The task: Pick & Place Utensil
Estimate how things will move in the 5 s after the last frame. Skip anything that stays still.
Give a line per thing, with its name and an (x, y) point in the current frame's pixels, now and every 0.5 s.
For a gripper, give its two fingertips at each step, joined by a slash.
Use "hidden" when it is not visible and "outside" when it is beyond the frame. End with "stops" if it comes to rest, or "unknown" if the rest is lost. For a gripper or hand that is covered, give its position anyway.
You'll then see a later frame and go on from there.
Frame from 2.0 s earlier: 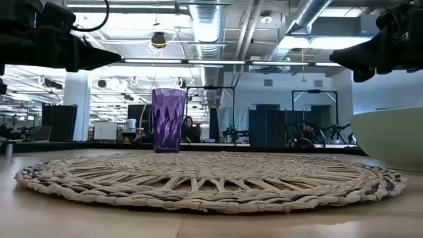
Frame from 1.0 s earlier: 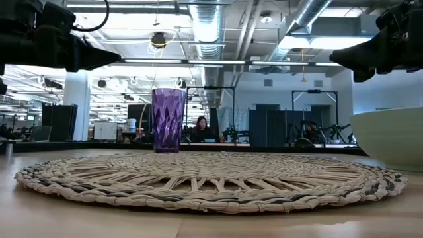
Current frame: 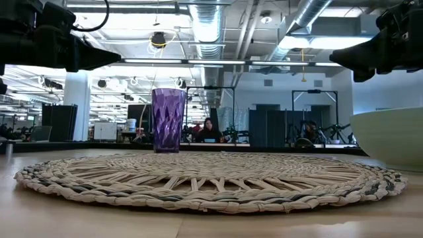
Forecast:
pale green bowl: (408, 138) (408, 138) (408, 138) (408, 138) (408, 138) (408, 138) (408, 138) (408, 138) (408, 138) (408, 138) (406, 128)
robot's left gripper: (120, 58)/(118, 57) (120, 58)/(118, 57) (120, 58)/(118, 57) (120, 57)/(118, 57) (120, 55)/(118, 52) (121, 57)/(119, 53) (131, 33)/(128, 28) (151, 12)/(150, 8) stops
robot's right gripper: (332, 56)/(330, 59) (332, 56)/(330, 59) (332, 56)/(330, 59) (332, 56)/(330, 59) (332, 56)/(330, 59) (332, 56)/(330, 58) outside/(336, 4) (302, 11)/(299, 19) (355, 78)/(363, 86) (387, 137)/(398, 133) (389, 118)/(389, 118)

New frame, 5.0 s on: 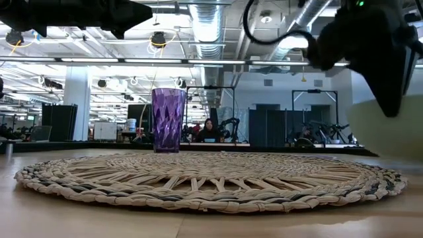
pale green bowl: (406, 128) (329, 115) (251, 102) (249, 108) (249, 118) (250, 124) stops
robot's left gripper: (152, 14)/(151, 11) (153, 16)/(152, 13) (155, 20)/(154, 17) (156, 23)/(155, 20) (156, 23)/(155, 20) (156, 23)/(155, 20) (156, 23)/(155, 20) (156, 21)/(155, 18) (156, 22)/(155, 19) (156, 9)/(155, 6) (155, 4)/(155, 1)
robot's right gripper: (389, 118)/(389, 118) (234, 46)/(234, 47) (226, 69)/(226, 70) (258, 81)/(257, 83) (256, 75)/(254, 85) (258, 19)/(256, 34) outside/(273, 2) (379, 47)/(384, 56) outside outside outside

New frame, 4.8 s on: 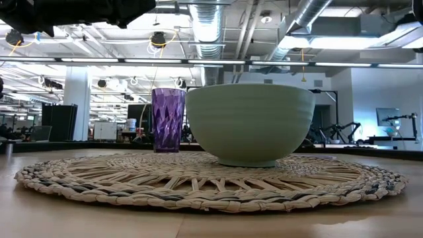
pale green bowl: (250, 124) (250, 124) (250, 124) (250, 124) (249, 124) (246, 124) (243, 124) stops
round woven placemat: (211, 180) (211, 180) (211, 180) (211, 180) (210, 180) (205, 179) (201, 178) (199, 178) stops
dark metal fork: hidden hidden hidden hidden hidden hidden (419, 179) (416, 177) (415, 177) (415, 177) (396, 155)

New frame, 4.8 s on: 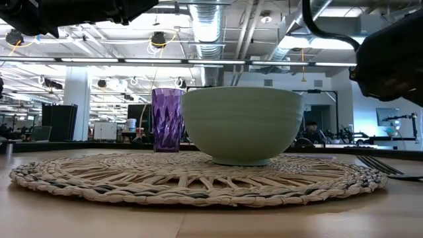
pale green bowl: (242, 125) (239, 125) (235, 124) (233, 124) (232, 124) (228, 125) stops
round woven placemat: (198, 178) (192, 177) (186, 177) (182, 177) stops
dark metal fork: (415, 177) (366, 122) (317, 67) (297, 41) (310, 58) (282, 77) (275, 83) (273, 87) (271, 91) stops
robot's left gripper: outside outside (158, 1)/outside (159, 7)/(159, 6) (164, 24)/(163, 23) (164, 21)/(164, 21) (164, 21)/(164, 21) (165, 22)/(165, 22) (166, 25)/(166, 25) (166, 24)/(166, 24) (150, 5)/(150, 4)
robot's right gripper: outside outside (356, 21)/(357, 21) (279, 52)/(279, 52) (267, 87)/(268, 87) (247, 100)/(249, 101) (232, 99)/(238, 103) (235, 73)/(236, 74) (241, 40)/(243, 41) outside (268, 43)/(268, 44)

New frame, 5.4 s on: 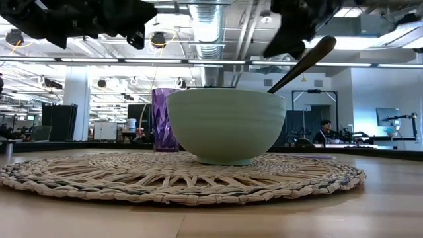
round woven placemat: (182, 177) (182, 177) (182, 177) (182, 177) (182, 177) (182, 177) (182, 177) (182, 177) (182, 177) (185, 177) (194, 176)
iridescent spoon: hidden hidden hidden hidden hidden hidden (5, 155) (17, 157) (29, 158) (36, 159) (50, 159)
robot's left gripper: (156, 10)/(153, 7) (178, 15)/(174, 4) (170, 35)/(173, 24) (128, 68)/(135, 55) outside outside outside (19, 47)/(19, 47) (14, 112)/(18, 108) outside (25, 170)/(28, 168)
robot's right gripper: (262, 55)/(262, 56) (239, 27)/(239, 28) (241, 17)/(241, 17) (243, 31)/(243, 31) (247, 44)/(247, 44) stops

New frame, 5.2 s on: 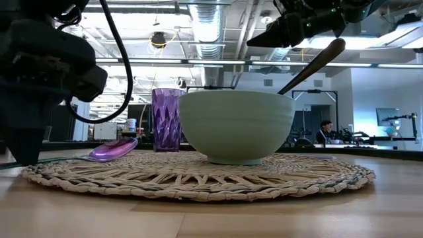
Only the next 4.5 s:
iridescent spoon: (58, 159) (76, 140) (94, 121) (115, 101) (150, 75) (184, 49) (194, 61) (198, 69) (209, 77) (212, 84)
robot's left gripper: (22, 172)/(22, 172) (76, 123)/(76, 123) (100, 141)/(100, 141) (115, 94)/(115, 94) (164, 29)/(164, 29) (191, 56)/(191, 56) (192, 60)/(192, 60) (196, 71)/(196, 71) (208, 80)/(208, 80) (209, 79)/(212, 75)
robot's right gripper: (246, 42)/(246, 42) (247, 43)/(246, 43) (247, 45)/(247, 45) (247, 45)/(247, 45) (247, 49)/(246, 49) (245, 71)/(245, 71) (236, 93)/(236, 93) (230, 108)/(230, 108) (231, 116)/(231, 116) (231, 116)/(231, 116)

